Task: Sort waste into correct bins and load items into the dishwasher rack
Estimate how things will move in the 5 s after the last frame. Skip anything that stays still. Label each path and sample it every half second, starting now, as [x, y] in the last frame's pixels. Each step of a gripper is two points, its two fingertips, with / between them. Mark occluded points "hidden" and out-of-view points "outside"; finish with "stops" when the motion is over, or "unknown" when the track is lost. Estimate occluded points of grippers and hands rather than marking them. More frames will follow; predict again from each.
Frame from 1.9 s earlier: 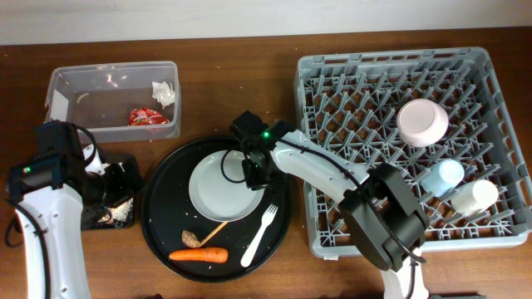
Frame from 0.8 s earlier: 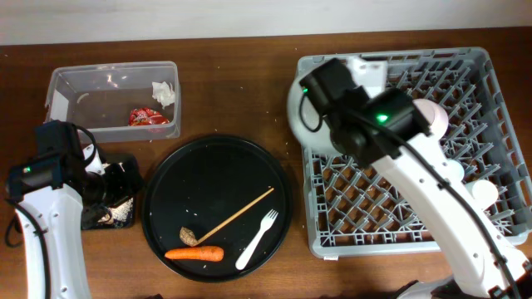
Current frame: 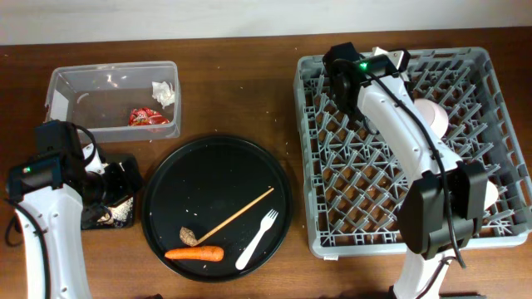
white plastic fork: [257, 239] [257, 239] [257, 239] [257, 239] [257, 239] [257, 239] [257, 239] [258, 238] [319, 189] [320, 197] [320, 198]
robot's left gripper: [108, 210]/[144, 185] [108, 209]/[144, 184] [123, 201]/[161, 181] [132, 198]/[174, 183] [120, 203]/[162, 183] stops
robot's right gripper: [410, 102]/[411, 102] [367, 118]/[379, 116] [330, 137]/[376, 142] [267, 205]/[303, 203] [251, 228]/[277, 229] [261, 219]/[279, 222] [262, 221]/[279, 224] [259, 216]/[269, 217] [313, 161]/[322, 160] [316, 173]/[335, 171] [221, 182]/[259, 175]

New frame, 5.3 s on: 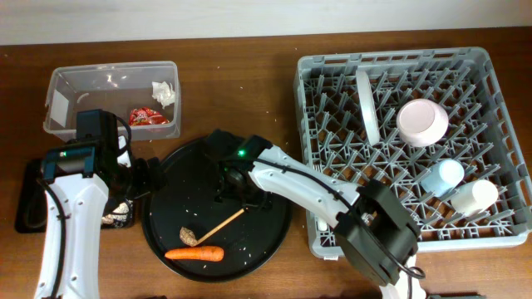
wooden chopstick: [235, 217] [235, 219] [252, 206] [298, 185] [338, 202] stops
brown food scrap: [189, 237] [189, 237] [205, 242] [236, 248] [246, 242] [246, 242] [246, 242] hidden hidden hidden [115, 213]
orange carrot: [195, 254] [198, 260] [225, 259] [264, 240] [265, 225] [265, 225] [265, 225] [268, 212] stops
round black tray: [217, 208] [217, 208] [215, 211] [213, 217] [214, 220] [214, 220] [214, 220] [217, 221] stops
robot's left gripper: [120, 203]/[162, 184] [120, 203]/[162, 184] [121, 203]/[162, 184] [120, 202]/[162, 183] [121, 203]/[162, 184] [181, 201]/[223, 197] [222, 230]/[259, 239] [233, 237]/[245, 239] [208, 218]/[216, 219] [100, 209]/[106, 203] [104, 211]/[113, 200]
robot's right gripper: [226, 201]/[258, 207] [240, 209]/[256, 213] [254, 202]/[256, 202] [322, 149]/[323, 149] [346, 156]/[346, 156] [393, 160]/[418, 164] stops

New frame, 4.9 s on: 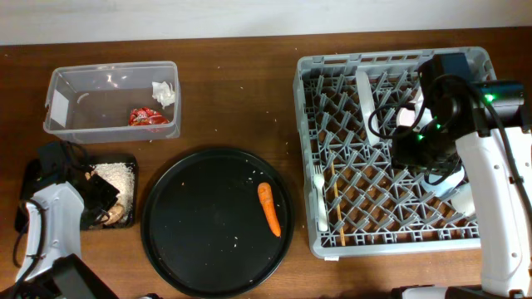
orange carrot: [269, 208] [269, 208] [269, 208] [244, 212] [93, 200] [83, 217] [81, 222] stops
robot's left gripper: [101, 212]/[108, 203] [178, 187]/[200, 177] [255, 201]/[279, 197] [240, 202]/[251, 200] [74, 197]/[82, 187] [65, 213]/[73, 200] [101, 179]/[122, 157] [156, 195]/[198, 192] [125, 207]/[176, 206] stops
robot's right gripper: [393, 164]/[419, 167] [393, 163]/[418, 167] [393, 163]/[419, 167] [393, 163]/[419, 167] [393, 164]/[419, 167] [393, 164]/[419, 168] [389, 161]/[420, 165] [371, 166]/[414, 170] [391, 199]/[440, 199] [393, 202]/[443, 201] [386, 196]/[433, 189]

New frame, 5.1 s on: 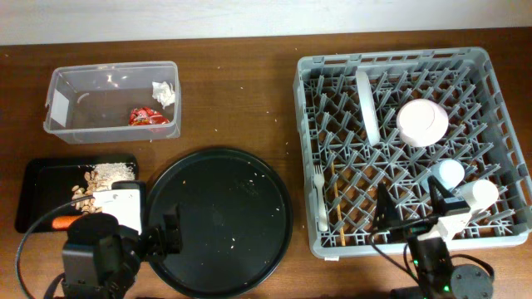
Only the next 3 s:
robot's left gripper: [126, 209]/[176, 208] [126, 209]/[176, 208] [126, 209]/[176, 208] [122, 212]/[174, 211] [122, 183]/[170, 181] [144, 189]/[189, 193] [144, 189]/[189, 193]
robot's right gripper: [381, 183]/[428, 176] [365, 182]/[408, 175] stops

